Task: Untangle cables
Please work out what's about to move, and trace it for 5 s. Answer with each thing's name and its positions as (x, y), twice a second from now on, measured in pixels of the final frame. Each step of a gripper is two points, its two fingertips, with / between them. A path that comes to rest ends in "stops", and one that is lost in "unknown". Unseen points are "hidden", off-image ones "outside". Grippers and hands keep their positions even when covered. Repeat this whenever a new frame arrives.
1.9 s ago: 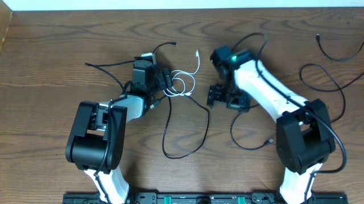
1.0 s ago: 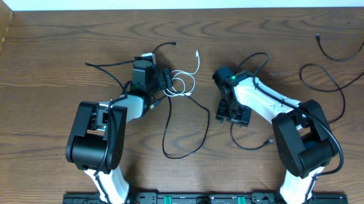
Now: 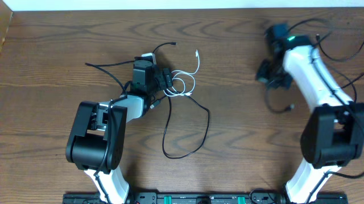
long black USB cable: (324, 85) (342, 79) (347, 70) (344, 60) (337, 81) (335, 90) stops
black USB cable: (178, 111) (178, 111) (178, 111) (178, 111) (178, 111) (178, 111) (178, 111) (178, 111) (178, 111) (174, 109) (171, 107)
robot's right gripper: (268, 86)/(268, 86) (354, 54)/(354, 54) outside outside outside (342, 52)/outside (263, 63)/(288, 73) (214, 91)/(236, 99) (192, 113)/(210, 118) (192, 118)/(202, 120) (187, 129)/(198, 131)

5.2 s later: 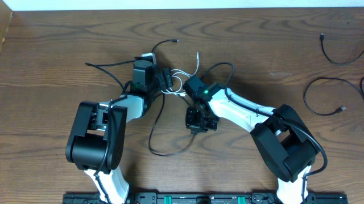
black USB cable: (169, 107) (191, 102) (212, 97) (229, 93) (229, 92) (236, 86) (256, 83) (274, 92) (283, 101) (288, 111) (303, 127)
robot's right gripper: (192, 130)/(194, 131) (217, 122)/(217, 122) (268, 77)/(268, 77) (278, 78)/(278, 78) (278, 76)/(278, 76) (282, 52)/(282, 52) (323, 38)/(323, 38) (352, 44)/(352, 44) outside outside outside

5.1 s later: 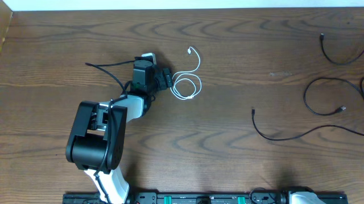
black USB cable: (306, 130) (306, 127) (304, 113) (291, 101) (283, 104) (294, 112) (297, 118) stops
robot's right gripper: outside outside outside (322, 64)/(322, 64) outside outside outside (337, 56)/outside (275, 83)/(297, 77) (233, 109)/(247, 95) (224, 111)/(241, 98)

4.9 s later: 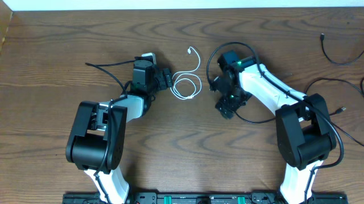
black USB cable: (297, 119) (297, 119) (297, 119) (301, 119) (310, 117) (333, 116) (353, 116) (340, 121) stops
robot's right gripper: (224, 115)/(239, 100) (223, 105)/(237, 100) (224, 104)/(235, 102) (230, 99)/(231, 99) (240, 100)/(240, 100) (325, 72)/(325, 72) outside outside (325, 61)/(344, 72) (239, 81)/(263, 78) (196, 97)/(215, 79)

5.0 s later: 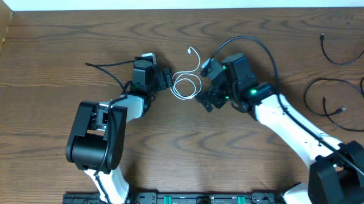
white USB cable: (187, 80) (187, 80) (187, 80) (187, 80) (187, 80) (187, 80) (188, 81) (198, 81) (209, 79) (215, 76) (205, 100)
robot's right gripper: (196, 97)/(215, 79) (181, 107)/(195, 88) (176, 114)/(185, 95) (176, 110)/(186, 91) (179, 108)/(190, 90) (179, 108)/(190, 91) (183, 107)/(190, 97) (197, 106)/(199, 104) (203, 107)/(203, 107) (211, 90)/(212, 90) (231, 80)/(232, 80)

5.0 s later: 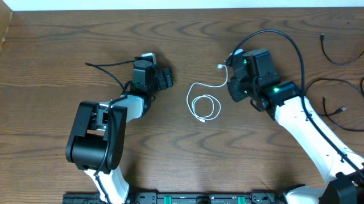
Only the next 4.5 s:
white USB cable: (205, 100) (204, 100) (204, 100) (204, 100) (203, 100) (214, 94) (238, 80) (275, 73) (321, 83) (333, 82)
robot's right gripper: (231, 80)/(232, 80) (213, 100)/(221, 94) (197, 120)/(204, 113) (189, 123)/(198, 114) (192, 118)/(192, 118) (198, 113)/(198, 113) (237, 79)/(237, 79) (306, 63)/(306, 63) outside outside

